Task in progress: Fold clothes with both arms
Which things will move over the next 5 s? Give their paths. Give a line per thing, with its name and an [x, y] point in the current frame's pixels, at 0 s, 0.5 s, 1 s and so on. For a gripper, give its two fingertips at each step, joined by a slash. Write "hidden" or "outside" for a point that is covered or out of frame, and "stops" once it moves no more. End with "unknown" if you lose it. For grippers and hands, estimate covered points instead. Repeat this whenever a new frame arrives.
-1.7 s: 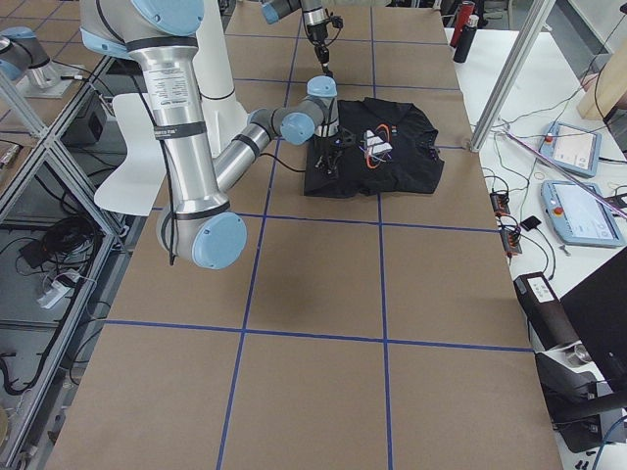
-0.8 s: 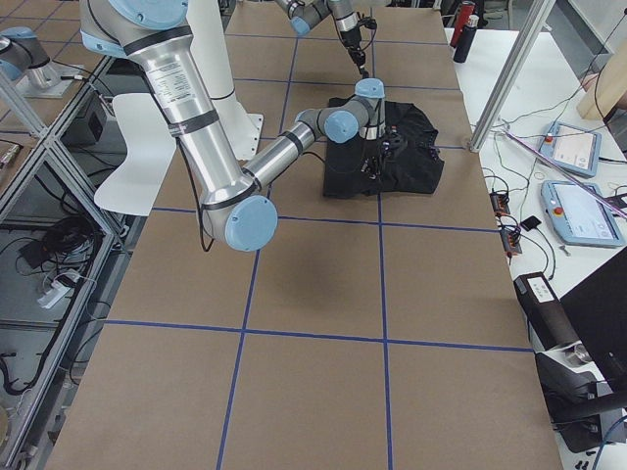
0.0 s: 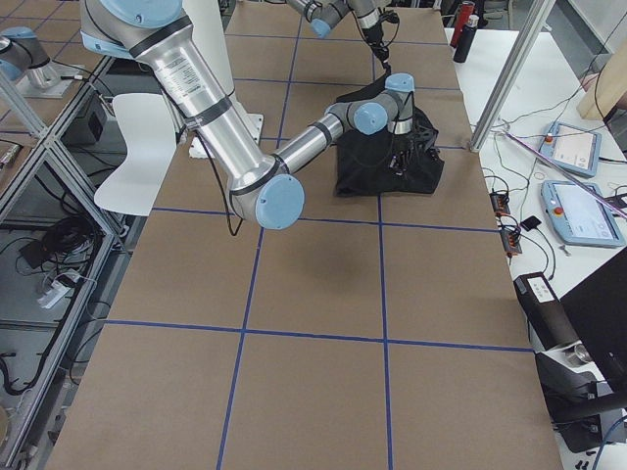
robot's left gripper: [387, 67]/[387, 67] [395, 73]/[395, 73] [401, 81]/[401, 81] [403, 85]/[403, 85] [403, 86]/[403, 86] [404, 85]/[405, 85] [406, 81]/[408, 82] stops
robot's right gripper: [402, 179]/[402, 179] [407, 184]/[407, 184] [408, 188]/[408, 188] [411, 193]/[411, 193] [416, 189]/[415, 189] [423, 181]/[419, 187] [407, 177]/[401, 186] [374, 173]/[364, 185] [354, 174]/[346, 185] [349, 178]/[341, 188] [345, 182]/[339, 191]

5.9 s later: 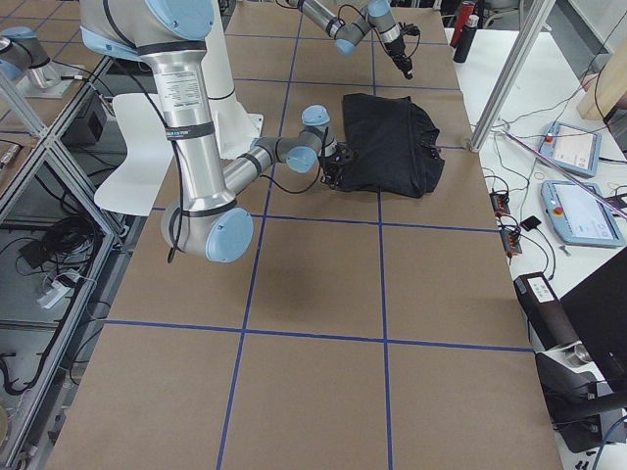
black t-shirt: [390, 146] [372, 152] [348, 159] [331, 164] [321, 164] stops
robot's left gripper: [407, 78]/[409, 79] [406, 78]/[408, 79] [396, 77]/[398, 77] [384, 74]/[386, 74] [374, 74]/[377, 74] [351, 88]/[357, 89] [334, 100]/[339, 104] [331, 104]/[336, 108] stops
robot's right gripper: [338, 186]/[338, 186] [325, 185]/[325, 185] [282, 179]/[282, 179] [239, 160]/[239, 160] [242, 153]/[234, 159] [299, 145]/[280, 160] [340, 148]/[322, 165] [348, 148]/[330, 165] stops

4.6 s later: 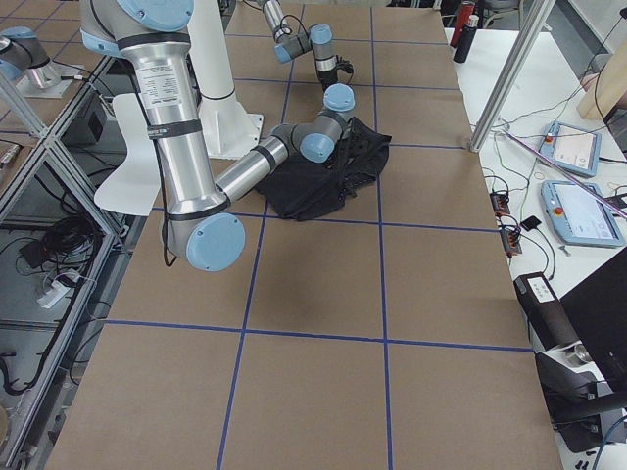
black t-shirt: [316, 164] [316, 164] [338, 152] [360, 140] [375, 135] stops
robot's left gripper: [333, 110]/[334, 111] [337, 106]/[337, 106] [373, 91]/[373, 91] [411, 95]/[412, 95] [429, 95]/[430, 96] [432, 91]/[435, 94] [417, 75]/[420, 81] [395, 64]/[397, 67] [384, 59]/[387, 63] [382, 60]/[385, 64] [380, 62]/[384, 66]
robot's right gripper: [349, 152]/[331, 168] [351, 153]/[333, 169] [354, 155]/[336, 171] [355, 154]/[337, 170] [357, 153]/[339, 170] [362, 145]/[345, 162] [351, 128]/[337, 146] [333, 121]/[326, 139] [320, 125]/[323, 138] [317, 133]/[323, 139] [314, 141]/[320, 144]

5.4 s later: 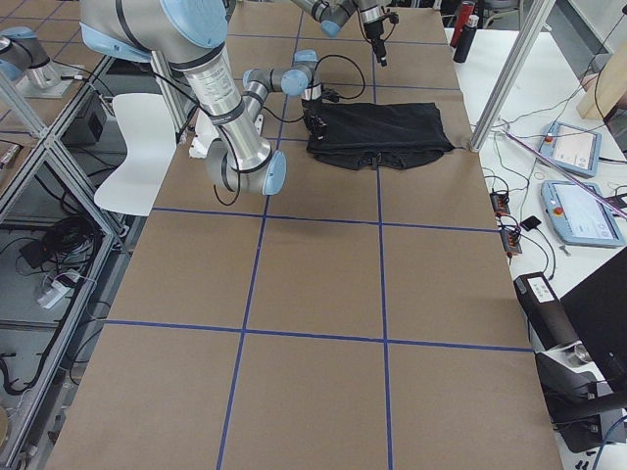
robot's right gripper: [315, 142]/[319, 145] [315, 144]/[318, 146] [314, 144]/[316, 146] [315, 145]/[315, 145] [311, 154]/[311, 154] [307, 160]/[307, 160] [307, 157]/[309, 161] [310, 155]/[309, 162] [312, 156]/[306, 164] [315, 155]/[304, 166] [318, 156]/[307, 166]

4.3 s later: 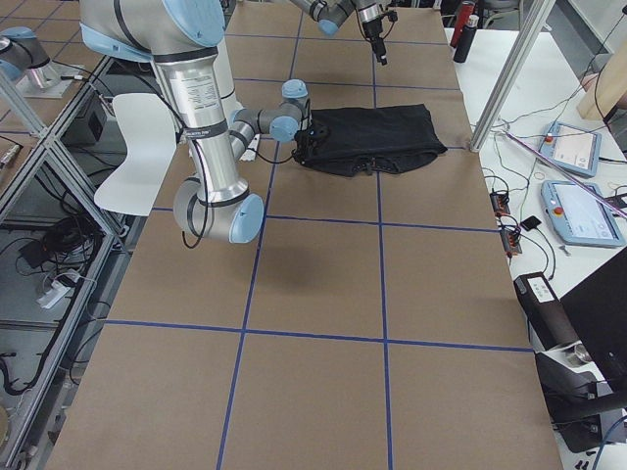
black t-shirt: [371, 139] [371, 139] [371, 139] [371, 139] [371, 139] [371, 139] [370, 139] [369, 140] [367, 140] [356, 143] [354, 144]
robot's left gripper: [379, 63]/[383, 66] [379, 63]/[383, 66] [378, 63]/[382, 66] [378, 63]/[382, 66] [378, 63]/[382, 66] [378, 63]/[382, 66] [378, 63]/[382, 66] [377, 64]/[381, 66] [365, 72]/[371, 73] [331, 89]/[339, 89] [305, 101]/[312, 103]
robot's right gripper: [314, 156]/[305, 166] [317, 155]/[306, 166] [319, 157]/[308, 167] [319, 156]/[307, 166] [318, 157]/[307, 167] [318, 159]/[308, 167] [315, 161]/[311, 164] [313, 161]/[313, 162] [305, 155]/[304, 156] [290, 153]/[289, 153] [288, 154]/[287, 155]

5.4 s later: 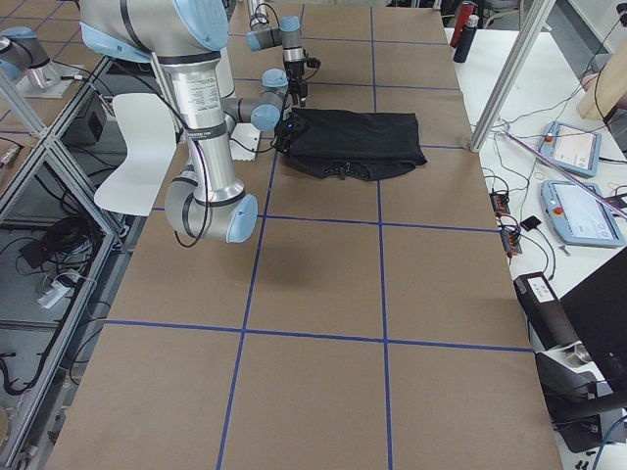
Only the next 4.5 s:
black t-shirt: [354, 144] [354, 144] [354, 144] [354, 144] [354, 144] [354, 144] [354, 144] [355, 143] [358, 143] [366, 143]
robot's left gripper: [294, 106]/[301, 108] [287, 108]/[293, 110] [284, 106]/[289, 108] [281, 108]/[286, 110] [281, 110]/[285, 111] [286, 108]/[286, 108] [284, 103]/[284, 103] [281, 92]/[281, 92] [303, 85]/[303, 85] [341, 84]/[341, 84]
robot's right gripper: [287, 154]/[287, 154] [287, 154]/[287, 154] [287, 154]/[287, 154] [287, 153]/[287, 154] [287, 154]/[287, 154] [288, 153]/[287, 153] [287, 151]/[286, 151] [285, 143]/[285, 143] [314, 136]/[314, 137] [354, 142]/[354, 142]

